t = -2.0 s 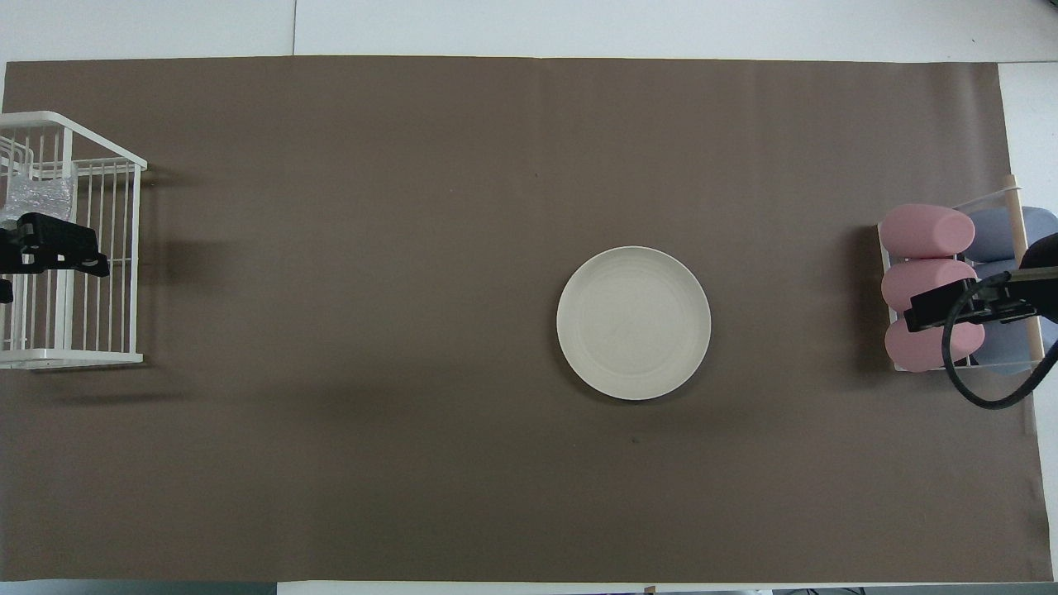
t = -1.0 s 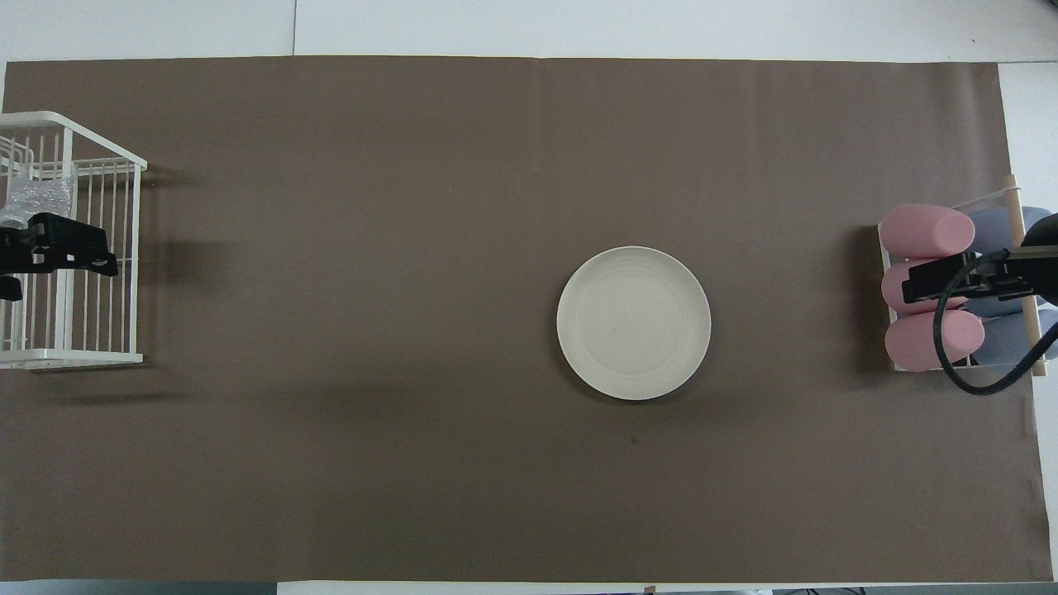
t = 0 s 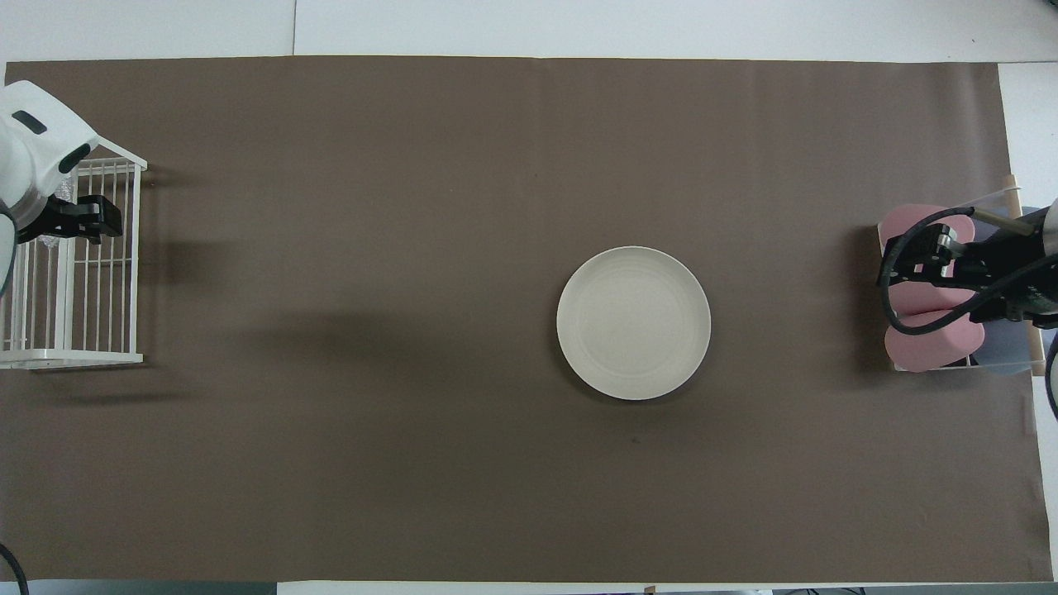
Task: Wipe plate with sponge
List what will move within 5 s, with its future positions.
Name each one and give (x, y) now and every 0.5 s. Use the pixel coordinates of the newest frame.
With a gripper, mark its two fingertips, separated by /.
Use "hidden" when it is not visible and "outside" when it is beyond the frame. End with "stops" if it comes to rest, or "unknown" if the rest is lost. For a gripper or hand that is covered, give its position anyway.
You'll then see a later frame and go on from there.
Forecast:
silver mesh sponge: (40, 205) hidden hidden hidden hidden hidden (78, 198) (242, 200) (315, 217) (386, 284) (423, 321)
robot's left gripper: (86, 236)/outside (99, 212)/(1, 203) (113, 219)/(24, 216) (102, 218)/(27, 215) (84, 215)/(21, 212) (52, 206)/(46, 206) (73, 187)/(68, 188) (223, 188)/(220, 190) (311, 229)/(310, 232) (366, 284)/(366, 285) (398, 315)/(398, 316)
robot's right gripper: (973, 309)/(885, 277) (920, 328)/(844, 272) (903, 329)/(842, 258) (828, 348)/(789, 265) (755, 347)/(731, 259) (734, 362)/(717, 275) (688, 337)/(685, 249) (556, 325)/(561, 237) (531, 347)/(523, 264) (508, 340)/(499, 258) (484, 363)/(478, 281)

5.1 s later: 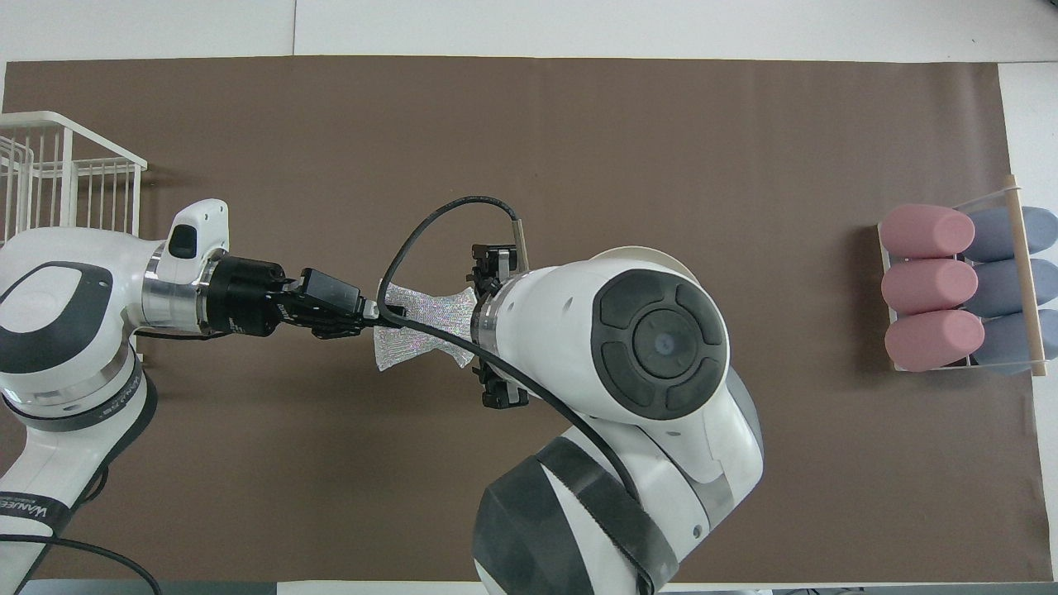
silver mesh sponge: (426, 326) (425, 326) (425, 326) (422, 326) (422, 326) (420, 327) (418, 330) (449, 328) (513, 318) (600, 307) (600, 338)
robot's left gripper: (397, 315)/(397, 316) (396, 315)/(396, 316) (396, 315)/(396, 317) (396, 315)/(396, 316) (395, 315)/(395, 316) (395, 315)/(395, 316) (397, 318)/(398, 321) (381, 303)/(385, 328) (371, 323)/(365, 346) (323, 350)/(296, 362) (300, 351)/(261, 351)
robot's right gripper: (482, 366)/(475, 284) (466, 370)/(459, 290) (461, 368)/(454, 288) (447, 368)/(443, 288) (447, 368)/(443, 289) (447, 354)/(439, 302) (442, 331)/(440, 321) (452, 334)/(450, 324) (587, 304)/(584, 296) (642, 313)/(639, 305) (618, 336)/(615, 329)

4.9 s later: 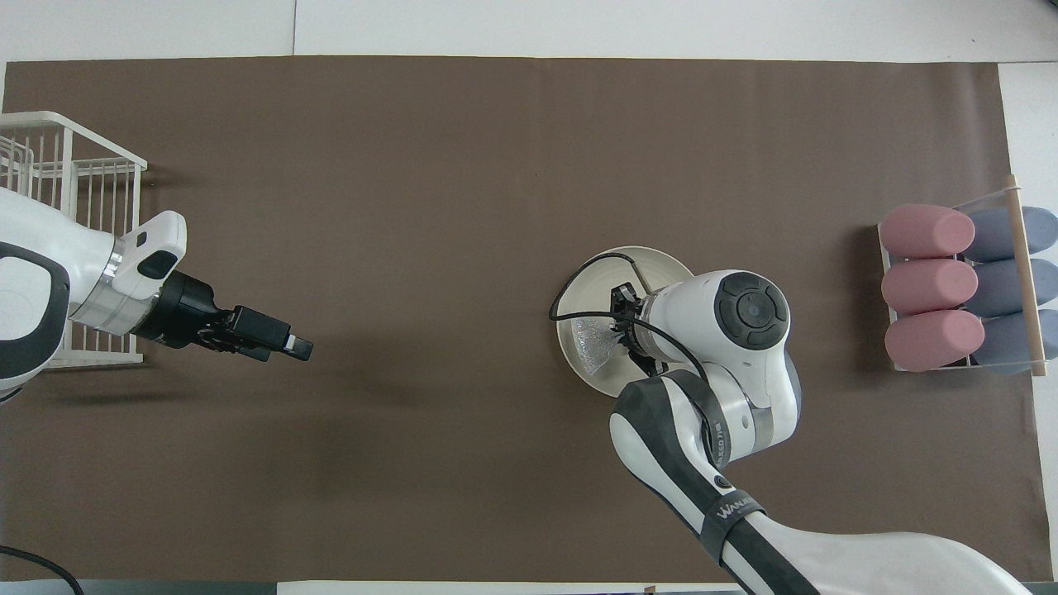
silver mesh sponge: (598, 339) (608, 335) (636, 324) (625, 326) (626, 324) (645, 316) (635, 320) (600, 333) (574, 331) (532, 292) (469, 328)
robot's left gripper: (305, 349)/(268, 352) (287, 336)/(238, 343) (289, 334)/(239, 344) (289, 332)/(239, 342) (289, 331)/(239, 341) (288, 330)/(239, 340) (288, 325)/(238, 335) (288, 323)/(238, 333) (292, 324)/(241, 333) (311, 309)/(268, 323) (355, 288)/(335, 309)
robot's right gripper: (620, 335)/(617, 328) (619, 333)/(616, 326) (666, 311)/(662, 304) (651, 317)/(647, 311) (594, 329)/(590, 322) (642, 308)/(638, 302) (672, 304)/(668, 298) (606, 326)/(602, 319) (599, 327)/(596, 320) (551, 295)/(550, 286) (495, 333)/(493, 323)

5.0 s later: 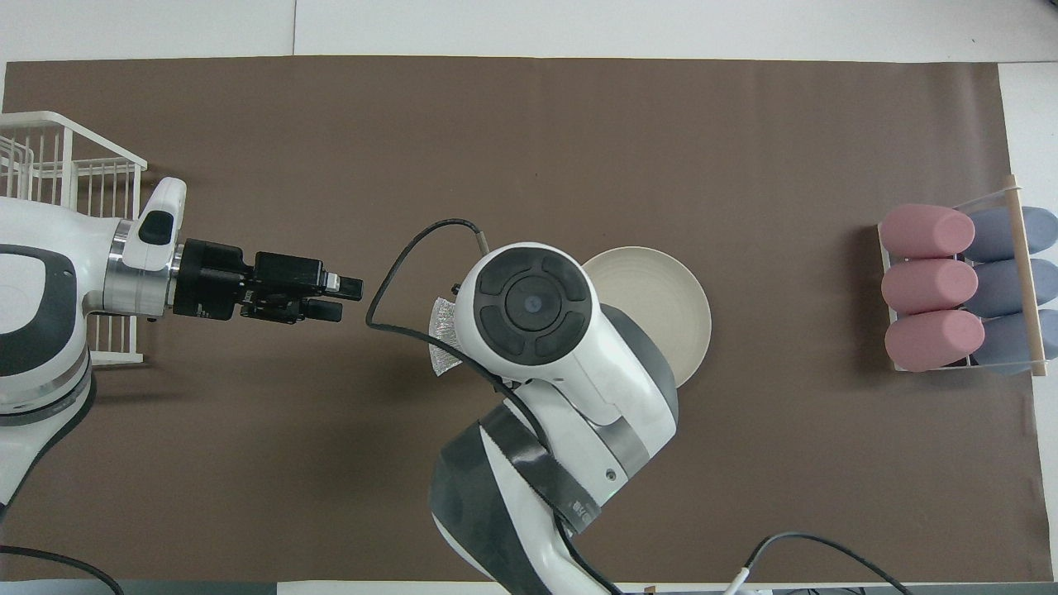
silver mesh sponge: (463, 332) (446, 334) (446, 334) (446, 334) (446, 333) (435, 326) (420, 321) (413, 328) hidden hidden hidden
robot's left gripper: (358, 289)/(341, 310) (400, 323)/(389, 336) (426, 323)/(417, 334) (430, 328)/(429, 329) (427, 327)/(427, 328) (417, 312)/(416, 313) (402, 311)/(399, 312) (377, 330)/(373, 331) (290, 347)/(286, 347) (177, 335)/(172, 335) (76, 264)/(71, 264)
robot's right gripper: (488, 339)/(486, 329) (473, 339)/(471, 329) (471, 336)/(469, 327) (471, 336)/(469, 326) (478, 352)/(467, 303) (599, 308)/(549, 246) (808, 320)/(728, 287) (940, 306)/(855, 298) (941, 285)/(857, 283) (946, 273)/(864, 277) (1034, 257)/(943, 258)

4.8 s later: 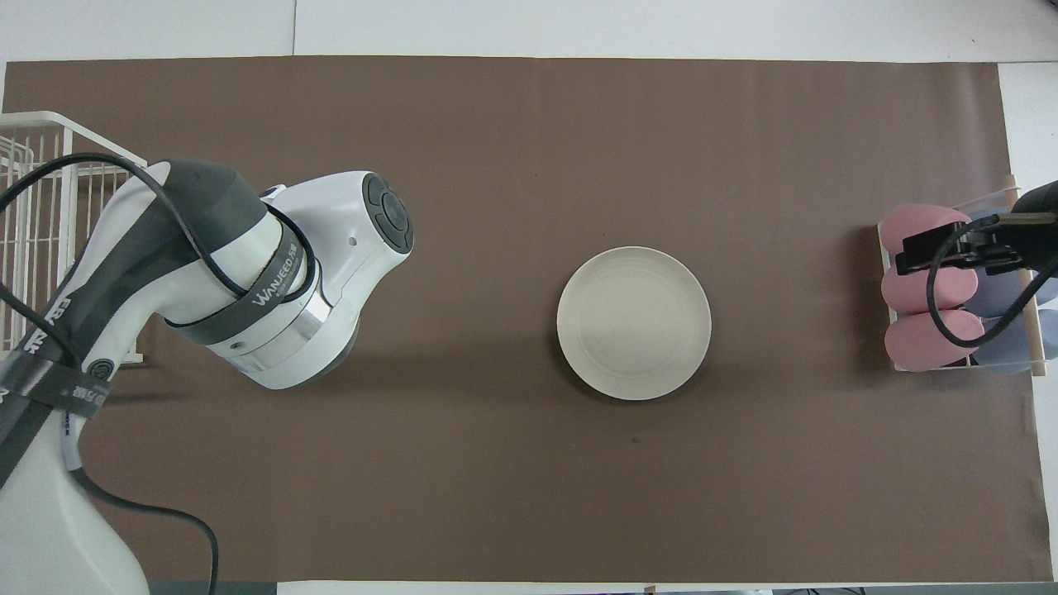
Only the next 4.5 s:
robot's left gripper: (104, 291)/(99, 290) (37, 215)/(32, 214) (33, 204)/(28, 202) (44, 203)/(38, 202) (79, 208)/(6, 192) (96, 210)/(13, 194) (137, 193)/(45, 198) (146, 195)/(56, 215) (137, 260)/(44, 281) (159, 281)/(72, 299)
robot's right gripper: (1001, 261)/(915, 261) outside/(989, 263) outside/(984, 263) outside/(983, 265) outside/(980, 252) outside/(978, 252) outside/(973, 252) outside/(971, 252) outside/(971, 252) (1052, 246)/(960, 252)

